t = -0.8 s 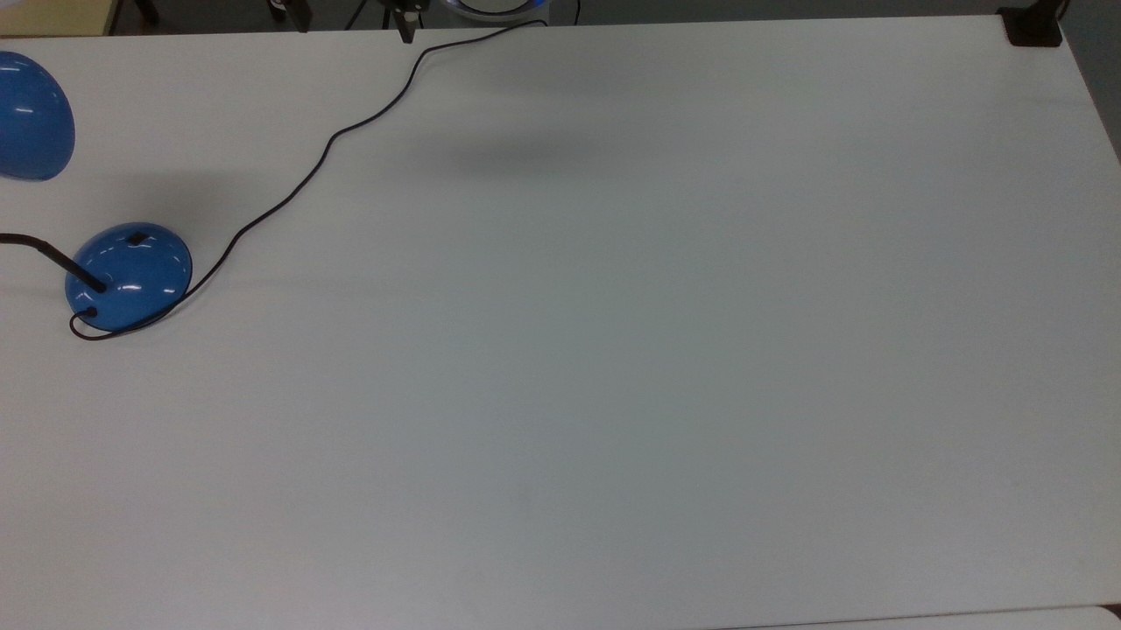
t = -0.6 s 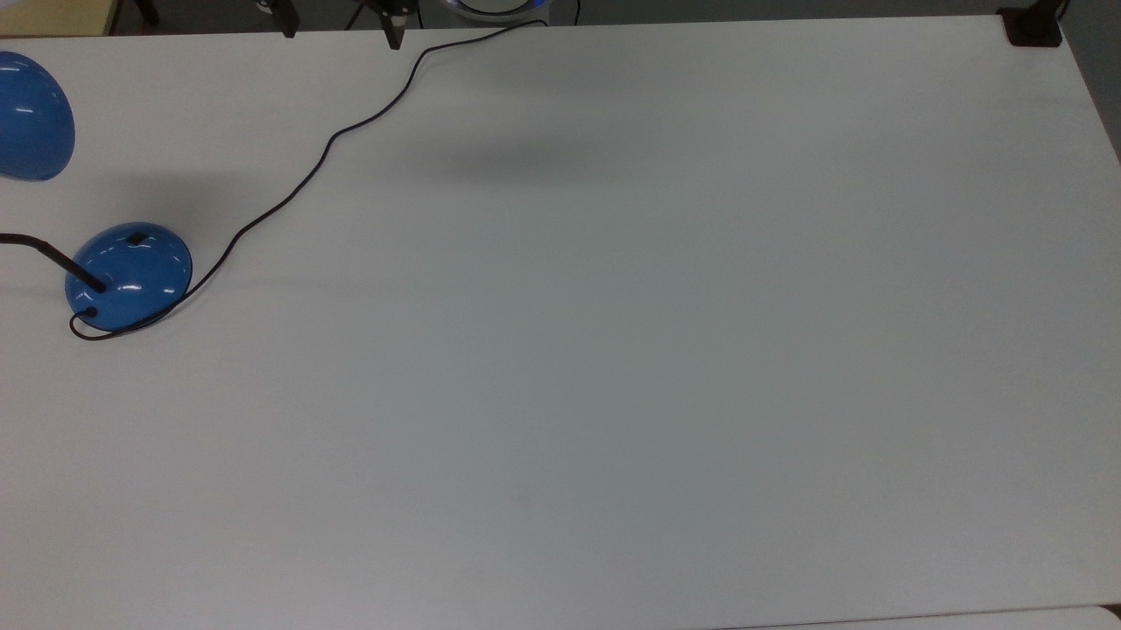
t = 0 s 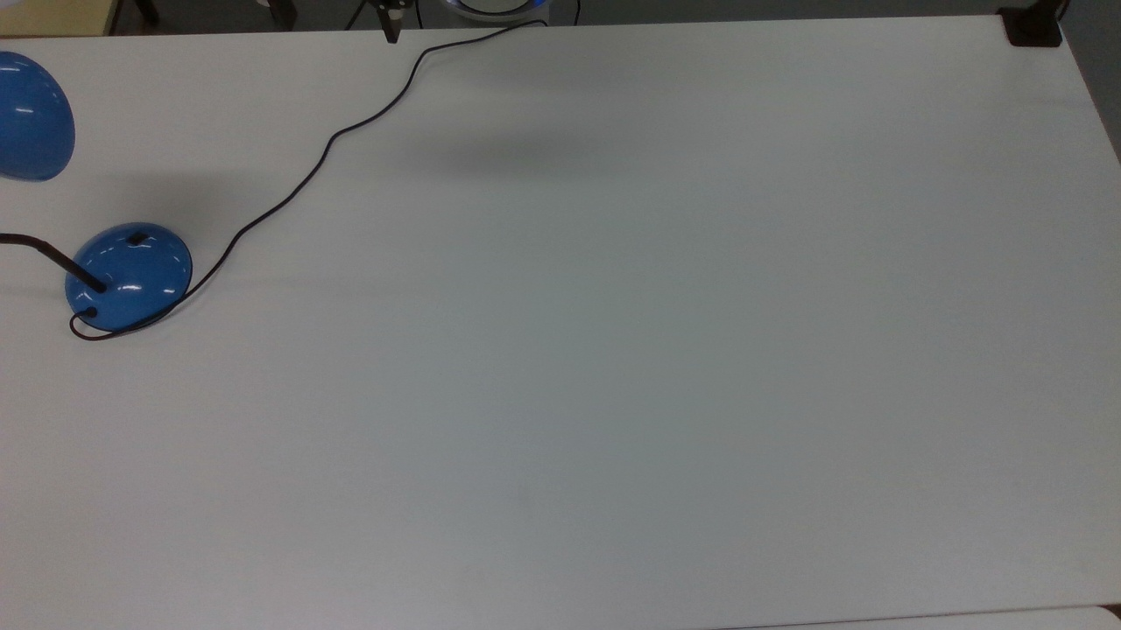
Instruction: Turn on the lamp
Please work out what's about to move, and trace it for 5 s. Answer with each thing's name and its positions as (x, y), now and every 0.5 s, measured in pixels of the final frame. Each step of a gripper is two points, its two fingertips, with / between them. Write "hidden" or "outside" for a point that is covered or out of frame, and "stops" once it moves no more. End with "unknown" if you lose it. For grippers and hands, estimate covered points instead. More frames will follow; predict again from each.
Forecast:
gripper: (295, 24)/(390, 35) (312, 98)/(377, 107) (285, 183)/(286, 183) (216, 199)/(216, 200) (173, 230)/(173, 230) (155, 241)/(155, 241) (135, 235)/(136, 235) (135, 234)/(135, 235) (130, 236)/(131, 236) (122, 239)/(123, 239) (125, 245)/(126, 245)

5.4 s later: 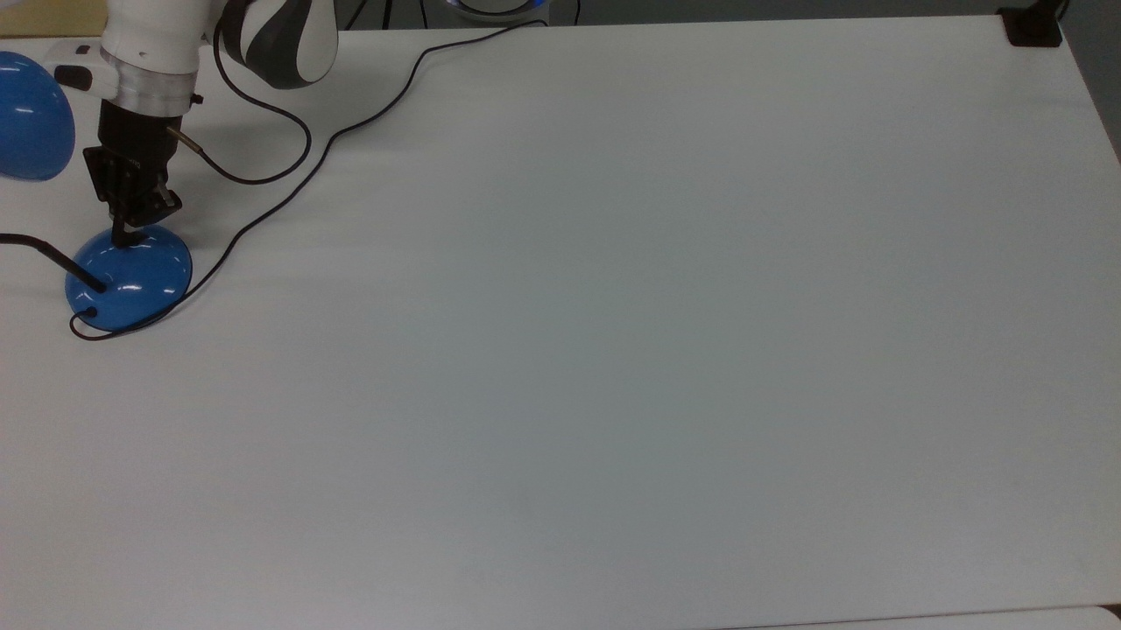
blue desk lamp: (102, 245) (102, 245) (102, 245) (99, 248) (93, 257) (85, 270) stops
gripper: (123, 244)/(123, 245) (130, 239)/(131, 239) (134, 239)/(135, 240) (132, 243)/(133, 243) (127, 249)/(128, 250) (117, 267)/(118, 267) (117, 268)/(117, 269) (116, 268)/(116, 268) (122, 233)/(123, 234) (219, 168)/(221, 169) (309, 62)/(359, 77)

